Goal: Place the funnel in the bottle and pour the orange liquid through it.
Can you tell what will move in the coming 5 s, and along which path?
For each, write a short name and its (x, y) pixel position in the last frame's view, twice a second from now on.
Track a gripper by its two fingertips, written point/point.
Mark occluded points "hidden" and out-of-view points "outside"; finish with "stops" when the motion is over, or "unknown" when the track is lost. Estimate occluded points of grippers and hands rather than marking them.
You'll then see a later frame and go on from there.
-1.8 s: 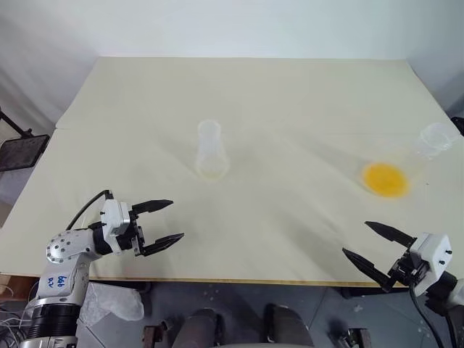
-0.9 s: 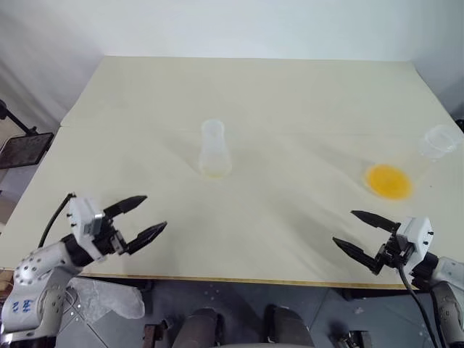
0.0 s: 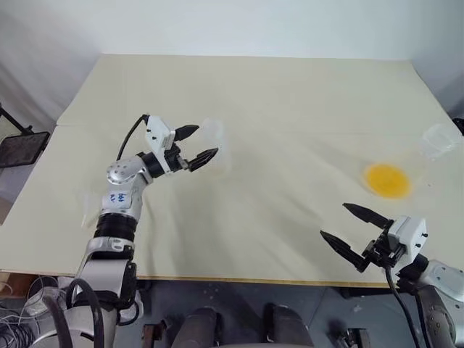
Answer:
translucent conical flask: (212, 153) (212, 153) (225, 150) (281, 178) (276, 179) (272, 179) stops
left gripper: (199, 126)/(218, 149) (210, 128)/(223, 145) (230, 127)/(239, 145) (295, 158)/(298, 182) (291, 156)/(296, 183) (280, 152)/(288, 182) (246, 143)/(257, 173) (191, 144)/(206, 172) (135, 164)/(156, 185) (79, 183)/(107, 199) (49, 192)/(79, 205)
right gripper: (343, 204)/(320, 231) (344, 202)/(320, 228) (350, 191)/(324, 216) (368, 200)/(338, 225) (372, 201)/(339, 226) (374, 199)/(340, 224) (368, 189)/(338, 216) (358, 184)/(334, 214) (344, 192)/(328, 228) (331, 200)/(322, 242) (322, 206)/(317, 251)

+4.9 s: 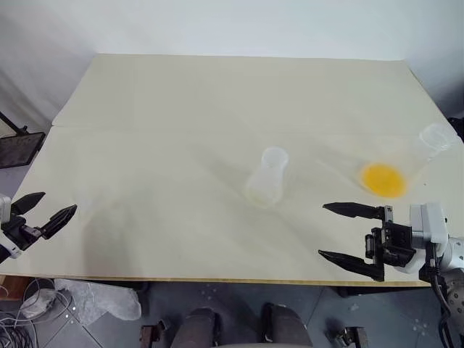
clear funnel: (96, 204) (96, 204) (96, 204) (93, 205) (93, 203) (110, 187) (160, 149) (210, 128) (260, 134) (271, 139) (277, 139)
left gripper: (46, 193)/(77, 205) (63, 186)/(89, 202) (78, 179)/(99, 199) (79, 189)/(95, 208) (80, 199)/(89, 211) (98, 192)/(100, 195) (149, 154)/(151, 157) (199, 132)/(201, 136) (246, 137)/(248, 141) (255, 140)/(256, 144) (262, 135)/(263, 141)
right gripper: (323, 206)/(318, 251) (319, 206)/(316, 252) (315, 202)/(312, 249) (312, 197)/(307, 241) (310, 193)/(303, 237) (314, 191)/(305, 233) (326, 184)/(314, 226) (335, 181)/(319, 221) (339, 183)/(318, 220) (349, 177)/(326, 213) (350, 177)/(326, 212)

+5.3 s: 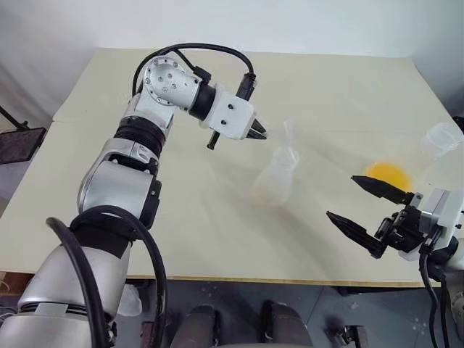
clear funnel: (281, 138) (283, 143) (285, 148) stops
large clear carafe: (409, 162) (409, 162) (409, 162) (409, 162) (409, 162) (409, 162) (409, 162) (409, 162) (405, 156) (397, 143) (374, 128)
left gripper: (267, 133)/(267, 138) (268, 135)/(266, 141) (274, 139)/(264, 149) (289, 117)/(261, 153) (241, 126)/(239, 165) (214, 161)/(222, 192) (216, 170)/(225, 201) (219, 178)/(228, 211) (222, 179)/(230, 212) (225, 173)/(232, 206) (233, 163)/(238, 195)
right gripper: (351, 177)/(326, 212) (351, 177)/(326, 212) (351, 175)/(326, 210) (352, 174)/(326, 210) (396, 183)/(358, 203) (433, 179)/(384, 186) (440, 165)/(394, 169) (447, 151)/(403, 153) (447, 136)/(401, 136) (438, 117)/(390, 122) (385, 117)/(361, 109)

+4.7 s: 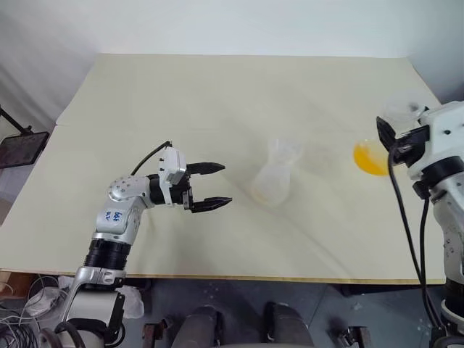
large clear carafe: (387, 136) (365, 122) (352, 112) (348, 108) (345, 103) (341, 101) (342, 101) (341, 102) stops
left gripper: (225, 167)/(233, 199) (239, 159)/(241, 192) (244, 155)/(245, 188) (243, 151)/(244, 184) (243, 146)/(244, 179) (242, 144)/(244, 177) (243, 145)/(244, 178) (243, 146)/(244, 178) (242, 142)/(244, 175) (242, 138)/(244, 172) (241, 136)/(244, 169)
right gripper: (425, 108)/(377, 117) (359, 123)/(350, 104) (317, 130)/(330, 93) (312, 133)/(321, 96) (307, 135)/(313, 98) (304, 137)/(306, 101) (306, 138)/(307, 102) (307, 140)/(307, 105) (306, 141)/(305, 107) (305, 143)/(303, 110) (304, 144)/(302, 112)

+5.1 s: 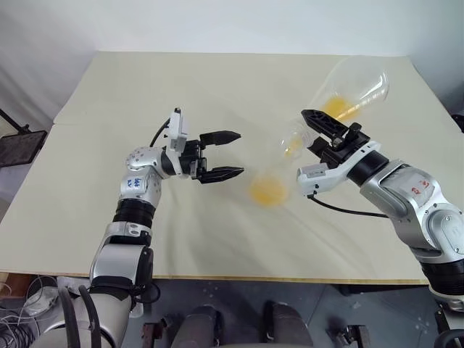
large clear carafe: (338, 104) (339, 100) (338, 100) (337, 97) (336, 96) (336, 95) (337, 91) (341, 89) (367, 88) (395, 124) (397, 144)
right gripper: (304, 144)/(302, 112) (304, 142)/(301, 109) (304, 143)/(300, 110) (303, 141)/(298, 108) (302, 141)/(296, 108) (303, 141)/(295, 109) (304, 140)/(295, 108) (303, 138)/(300, 103) (329, 113)/(350, 75) (415, 116)/(387, 106) (431, 129)/(388, 126)

